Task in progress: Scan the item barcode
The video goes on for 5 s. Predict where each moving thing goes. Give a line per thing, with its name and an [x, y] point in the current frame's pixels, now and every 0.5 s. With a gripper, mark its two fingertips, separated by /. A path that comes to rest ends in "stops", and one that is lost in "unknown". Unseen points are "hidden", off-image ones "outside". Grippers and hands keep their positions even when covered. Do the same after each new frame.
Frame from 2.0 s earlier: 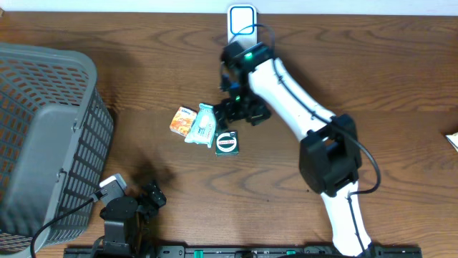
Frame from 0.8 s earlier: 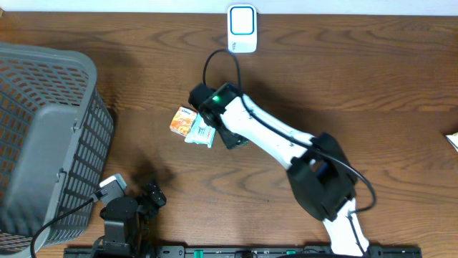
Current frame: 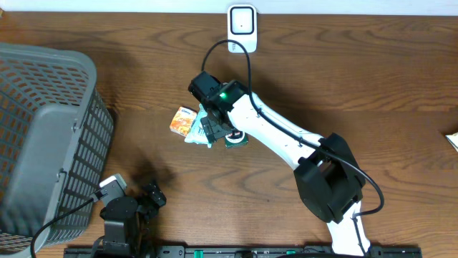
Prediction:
dark green box with round white label: [235, 135] [235, 135] [229, 136] [218, 140] [218, 142] [217, 141] [216, 141] [224, 130] [209, 94] [186, 51] [175, 34]
robot's right gripper: [216, 132]/[248, 121] [258, 126]/[261, 127] [240, 144]/[240, 144] [209, 147]/[232, 138] [208, 139]/[241, 135] [203, 138]/[234, 143] [210, 141]/[230, 142] [219, 136]/[235, 134] [203, 89]/[220, 84] [180, 50]/[197, 42] [169, 26]/[186, 15]

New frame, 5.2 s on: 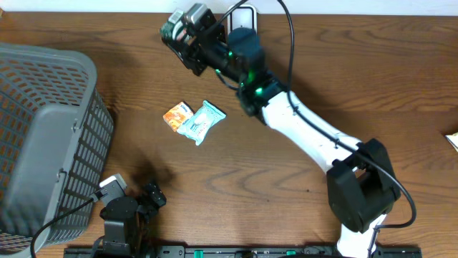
dark green box with round white label: [172, 30] [193, 46] [215, 61] [237, 77] [236, 69] [241, 55] [237, 31] [233, 20] [233, 19] [279, 35] [365, 71]
robot's right gripper: [169, 42]/[181, 26] [236, 84]/[233, 68] [239, 97]/[234, 79] [237, 89]/[232, 68] [234, 81]/[233, 66] [238, 39]/[243, 52] [245, 25]/[240, 40] [237, 5]/[233, 21] [237, 2]/[233, 16] [262, 28]/[270, 40] [413, 80]/[426, 93]

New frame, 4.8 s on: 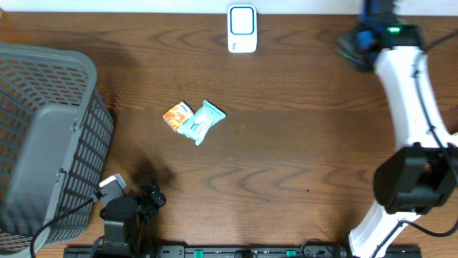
dark green box with round white label: [348, 50] [391, 102] [424, 143] stops
robot's right gripper: [360, 49]/[373, 62] [440, 115]/outside [386, 74]/[411, 105] [307, 102]/[341, 122] [264, 139]/[301, 148] [256, 145]/[292, 152] [250, 162]/[284, 167] [250, 163]/[284, 169] [244, 156]/[277, 163] [243, 156]/[277, 162] [239, 166]/[272, 169]

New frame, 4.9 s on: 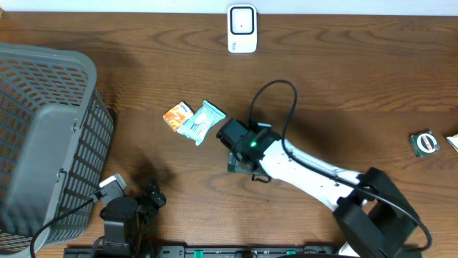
light teal wipes packet: [201, 123] [201, 123] [201, 123] [218, 131] [235, 140] [252, 149] [254, 147] [260, 142] [267, 135] [255, 145] [230, 161]
robot's right gripper: [238, 161]/[271, 166] [223, 164]/[255, 162] [197, 131]/[224, 134] [188, 126]/[202, 130] [224, 138]/[224, 138] [244, 152]/[275, 141] [241, 158]/[266, 149] [250, 155]/[272, 146] [269, 144]/[269, 144] [254, 158]/[254, 158] [232, 165]/[232, 165]

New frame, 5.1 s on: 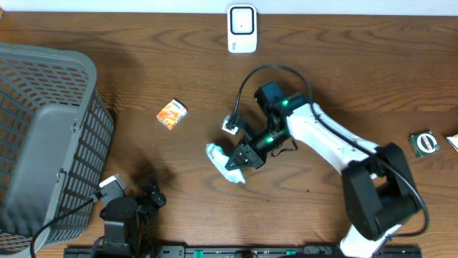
light teal wipes packet: [225, 163] [227, 174] [227, 174] [227, 174] [225, 174] [222, 174] [218, 174] [221, 161] [222, 163] [223, 164] [216, 162]
robot's right gripper: [227, 167]/[227, 167] [233, 172]/[241, 169] [228, 174]/[246, 167] [226, 178]/[253, 165] [233, 187]/[233, 187] [232, 159]/[232, 159] [232, 178]/[232, 178] [231, 170]/[233, 164] [226, 161]/[261, 154] [227, 157]/[254, 170] [224, 168]/[247, 174]

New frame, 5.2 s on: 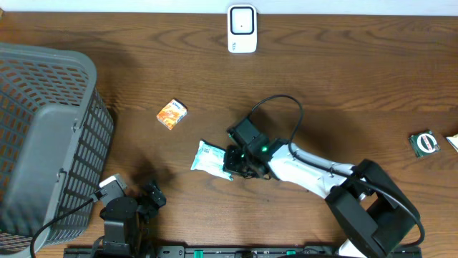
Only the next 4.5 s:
light teal wipes packet: [214, 161] [225, 163] [225, 163] [225, 163] [228, 167] [229, 164] [225, 136] [232, 84] [261, 28] [259, 11]
robot's right gripper: [228, 168]/[229, 168] [243, 156]/[243, 156] [234, 166]/[257, 156] [229, 163]/[251, 150] [234, 162]/[235, 162] [232, 149]/[232, 149] [238, 147]/[238, 147] [233, 64]/[233, 64] [264, 27]/[264, 27] [258, 9]/[258, 9]

